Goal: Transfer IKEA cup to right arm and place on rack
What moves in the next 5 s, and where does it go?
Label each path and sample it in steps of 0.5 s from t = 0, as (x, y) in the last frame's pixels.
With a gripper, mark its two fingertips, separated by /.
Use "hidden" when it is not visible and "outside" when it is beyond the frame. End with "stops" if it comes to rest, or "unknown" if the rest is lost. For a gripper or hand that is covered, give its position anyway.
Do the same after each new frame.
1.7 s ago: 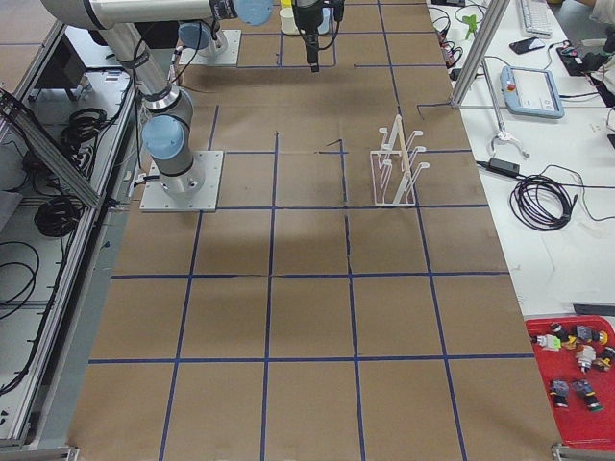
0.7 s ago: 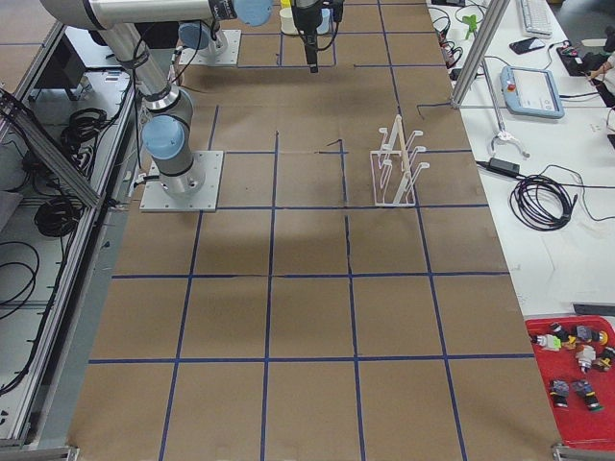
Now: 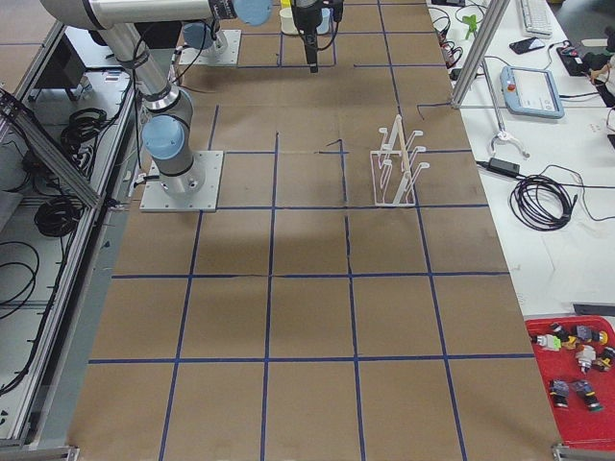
robot's left gripper: outside outside outside outside outside/(319, 9) (319, 13)/(319, 23) (318, 19)/(318, 29) (319, 18)/(319, 28) (319, 20)/(319, 29) (321, 22)/(321, 24) (323, 14)/(323, 14)
robot's right gripper: (315, 54)/(315, 72) (315, 54)/(315, 72) (315, 54)/(315, 73) (315, 55)/(315, 73) (316, 55)/(315, 74) (315, 55)/(315, 74) (314, 55)/(314, 74) (308, 58)/(308, 76) (308, 58)/(307, 76) (310, 57)/(308, 76) (331, 51)/(325, 71)

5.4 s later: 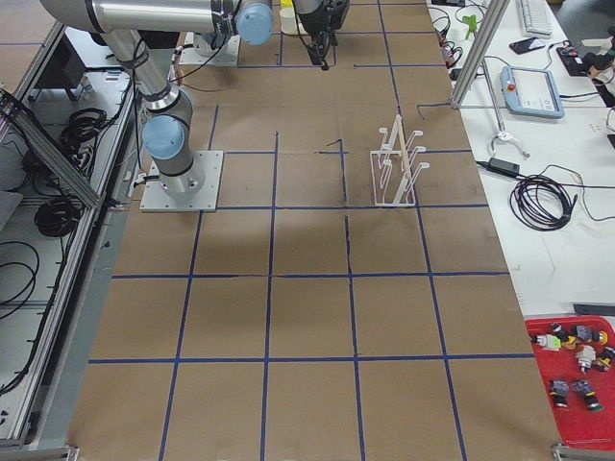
light blue cup: hidden hidden hidden hidden (365, 7) (354, 22) (343, 32) (338, 36) stops
robot's left gripper: outside outside outside outside (356, 6)/(355, 6) (346, 25)/(345, 25) (333, 34)/(333, 34) stops
robot's right gripper: (336, 47)/(327, 70) (342, 46)/(326, 70) (328, 41)/(312, 65) (316, 23)/(302, 46) (314, 18)/(300, 42) (319, 28)/(303, 50) (330, 28)/(314, 49) (335, 31)/(319, 52) (342, 33)/(324, 54) (345, 33)/(327, 53) (348, 32)/(330, 52)

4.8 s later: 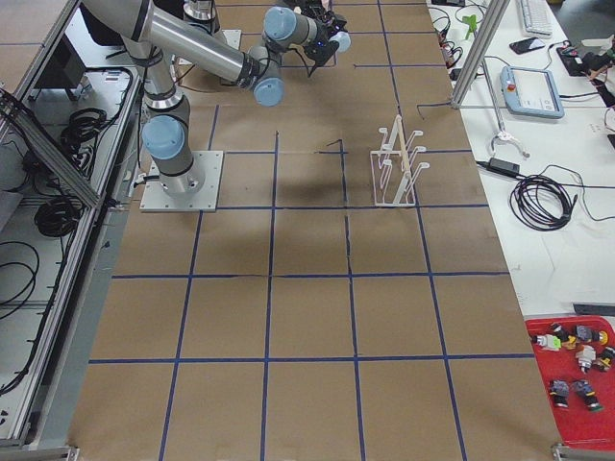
light blue cup: (338, 37) (338, 37) (338, 37) (338, 37) (338, 37) (338, 37) (350, 41) (363, 46) (387, 58) (410, 76) (428, 96)
robot's left gripper: (329, 35)/(328, 35) (329, 35)/(328, 35) (329, 35)/(328, 35) (329, 35)/(328, 35) (331, 34)/(328, 34) (335, 32)/(323, 32) (345, 18)/(324, 18) (354, 10)/(336, 11) (376, 19)/(366, 23) (376, 31)/(373, 40) (353, 16)/(351, 27)
robot's right gripper: (346, 33)/(329, 53) (348, 31)/(330, 51) (347, 30)/(330, 50) (345, 32)/(332, 47) (345, 31)/(332, 47) (345, 30)/(333, 46) (350, 29)/(338, 44) (364, 36)/(354, 54) (391, 49)/(386, 70) (426, 64)/(430, 82) (439, 89)/(446, 104)

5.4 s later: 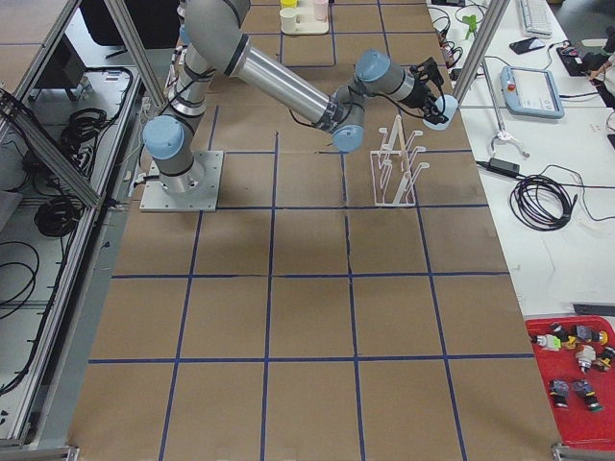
light blue cup: (441, 111) (434, 120) (425, 132) (416, 144) stops
white cup: (288, 20) (288, 20) (288, 20) (288, 20) (288, 20) (288, 20) (288, 20) (288, 20) (288, 20) (291, 15) (296, 4)
robot's left gripper: outside/(333, 6) outside outside/(306, 3) outside/(291, 0) outside outside/(294, 7) (293, 13)/(292, 23) (291, 17)/(290, 27) (291, 20)/(290, 26) (291, 22)/(291, 22) (298, 3)/(297, 4)
robot's right gripper: (441, 107)/(447, 122) (435, 115)/(440, 130) (426, 121)/(431, 136) (422, 118)/(428, 139) (425, 113)/(432, 134) (427, 90)/(436, 111) (418, 56)/(419, 83) (394, 38)/(384, 68) (378, 31)/(365, 60) (369, 38)/(356, 64) (368, 42)/(354, 67)

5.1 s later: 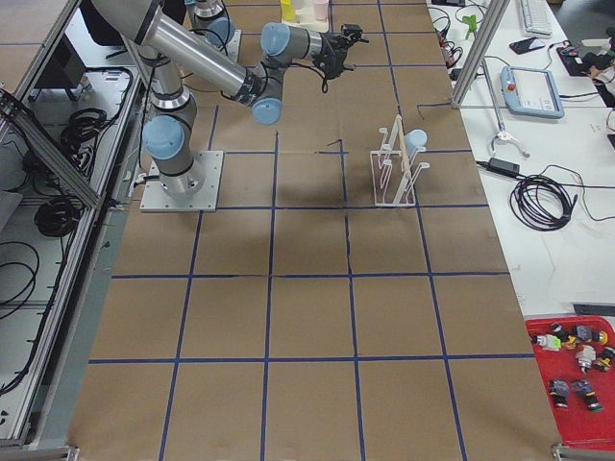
white cup: (297, 2) hidden hidden hidden (383, 0) (372, 6) (363, 18) (360, 27) (357, 30) stops
robot's left gripper: outside outside outside outside outside (363, 5)/(362, 5) (353, 23)/(352, 23) (349, 26)/(349, 26) (346, 30)/(345, 30) stops
robot's right gripper: (368, 43)/(354, 68) (368, 43)/(354, 68) (367, 42)/(353, 66) (363, 39)/(349, 64) (363, 40)/(349, 64) (363, 41)/(349, 65) (363, 42)/(349, 66) (364, 43)/(349, 67) (363, 42)/(349, 66) (362, 36)/(348, 60) (358, 31)/(344, 55)

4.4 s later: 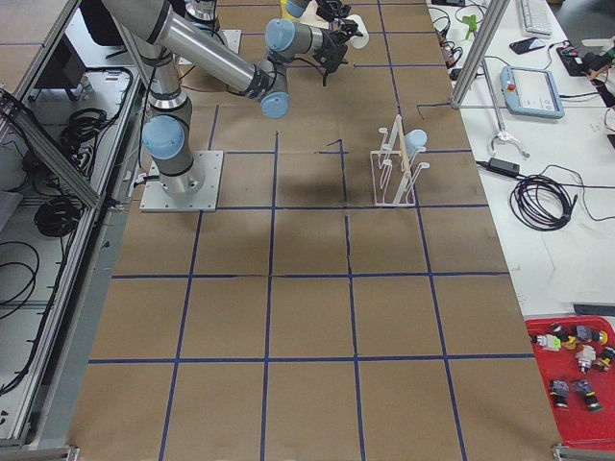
white cup: (357, 32) (356, 32) (356, 32) (356, 32) (357, 33) (357, 33) (357, 33) (357, 33) (358, 33) (359, 33) (366, 40)
robot's left gripper: (345, 30)/(345, 30) (345, 30)/(345, 30) (345, 30)/(345, 30) (345, 30)/(345, 30) (345, 30)/(345, 30) (345, 29)/(345, 29) (345, 29)/(345, 29) (345, 29)/(345, 29) (350, 28)/(341, 28) (356, 22)/(334, 21) (362, 6)/(342, 7)
robot's right gripper: (362, 37)/(349, 61) (358, 32)/(344, 56) (360, 24)/(346, 48) (365, 25)/(350, 49) (370, 26)/(355, 49) (371, 26)/(357, 49) (370, 26)/(356, 48) (369, 28)/(358, 45) (369, 28)/(358, 45) (369, 28)/(359, 45) (375, 32)/(364, 49)

